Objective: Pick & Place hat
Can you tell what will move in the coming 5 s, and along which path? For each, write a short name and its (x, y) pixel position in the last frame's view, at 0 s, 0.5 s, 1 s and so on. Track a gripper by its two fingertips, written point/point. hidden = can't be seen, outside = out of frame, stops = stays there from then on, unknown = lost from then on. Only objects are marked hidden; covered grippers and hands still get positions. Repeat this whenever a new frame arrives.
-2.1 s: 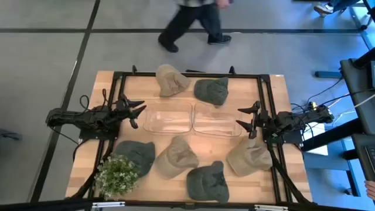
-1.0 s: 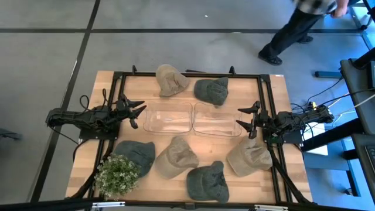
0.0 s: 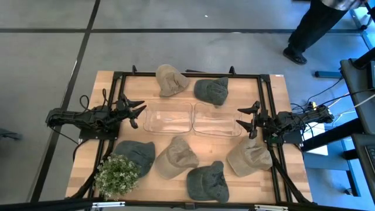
tan baseball cap: (249, 156) (249, 156) (249, 156) (249, 156) (249, 156) (249, 156) (249, 156) (249, 156) (248, 157) (238, 160) (233, 163)
robot's right gripper: (236, 120)/(237, 110) (237, 118)/(237, 111) (240, 104)/(245, 99) (251, 94)/(255, 88) (236, 111)/(238, 102) (253, 147)/(259, 140) (255, 149)/(262, 145) (259, 150)/(266, 148) (253, 154)/(261, 153) (234, 163)/(241, 161) (245, 154)/(251, 151)

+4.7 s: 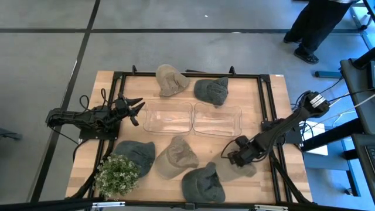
tan baseball cap: (233, 162) (233, 163) (233, 163) (233, 164) (243, 158) (238, 132) (244, 118) (236, 122) (231, 122) stops
robot's right gripper: (236, 159)/(243, 157) (243, 155)/(250, 152) (245, 160)/(251, 158) (249, 159)/(250, 159) (249, 161)/(249, 161) (249, 121)/(250, 120) (243, 111)/(243, 111) (242, 114)/(243, 113) (241, 109)/(242, 108) (235, 113)/(236, 112) (235, 111)/(236, 110)

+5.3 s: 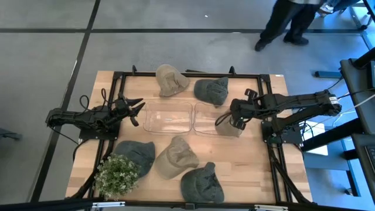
robot's right gripper: (235, 109)/(236, 107) (237, 113)/(238, 112) (237, 114)/(238, 110) (243, 110)/(247, 104) (247, 107)/(251, 103) (245, 99)/(248, 95) (241, 101)/(244, 97) (238, 112)/(240, 108) (238, 118)/(239, 113) (237, 116)/(239, 111) (237, 111)/(241, 103)

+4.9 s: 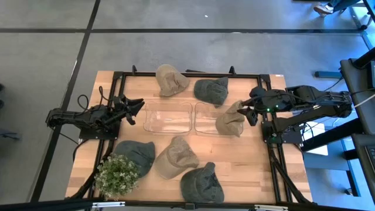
dark green baseball cap: (212, 91) (212, 91) (212, 91) (212, 91) (212, 91) (212, 91) (213, 91) (216, 91) (219, 84) (223, 67) (208, 90)
robot's left gripper: (144, 99)/(145, 102) (144, 100)/(145, 102) (143, 98)/(144, 100) (143, 98)/(144, 100) (141, 96)/(143, 98) (138, 93)/(141, 95) (138, 93)/(140, 95) (138, 93)/(141, 95) (138, 93)/(139, 96) (151, 88)/(152, 92) (172, 86)/(173, 90)
robot's right gripper: (237, 111)/(241, 104) (236, 112)/(242, 102) (234, 102)/(243, 97) (232, 90)/(241, 86) (225, 85)/(234, 85) (225, 93)/(234, 91) (225, 96)/(231, 94) (228, 95)/(230, 95) (231, 77)/(232, 76) (227, 57)/(228, 55) (214, 82)/(215, 80)

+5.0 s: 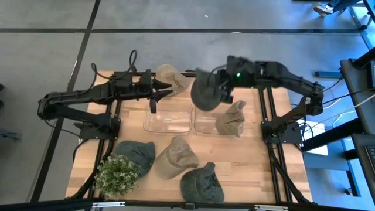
dark green baseball cap: (208, 90) (192, 112) (188, 113) (186, 112) (184, 114) (183, 114) (182, 113) (182, 113) (182, 118) (182, 123) (182, 120)
robot's left gripper: (172, 86)/(173, 90) (182, 91)/(183, 97) (184, 91)/(185, 101) (184, 91)/(185, 101) (185, 102)/(184, 113) (182, 91)/(184, 101) (183, 95)/(184, 98) (183, 97)/(183, 97) (180, 108)/(180, 108) (178, 112)/(178, 112) (180, 100)/(180, 100)
robot's right gripper: (214, 82)/(215, 80) (200, 102)/(200, 100) (194, 103)/(194, 101) (191, 100)/(191, 98) (191, 101)/(191, 98) (192, 101)/(192, 98) (191, 101)/(191, 99) (192, 104)/(192, 101) (203, 107)/(202, 98) (199, 117)/(195, 109) (200, 125)/(196, 117)

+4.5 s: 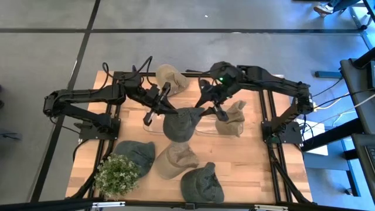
dark green baseball cap: (182, 123) (182, 120) (183, 117) (183, 113) (191, 112) (200, 113) (195, 107) (191, 111) (190, 121) (190, 118) (190, 116)
robot's left gripper: (178, 112)/(178, 112) (180, 100)/(180, 100) (180, 98)/(180, 98) (180, 95)/(180, 96) (179, 80)/(179, 86) (181, 81)/(180, 87) (185, 82)/(184, 89) (186, 89)/(183, 96) (189, 99)/(185, 105) stops
robot's right gripper: (199, 117)/(195, 109) (200, 125)/(196, 117) (195, 115)/(194, 110) (193, 114)/(193, 114) (196, 108)/(196, 108) (195, 100)/(195, 100) (193, 101)/(193, 101) (190, 108)/(190, 107) stops

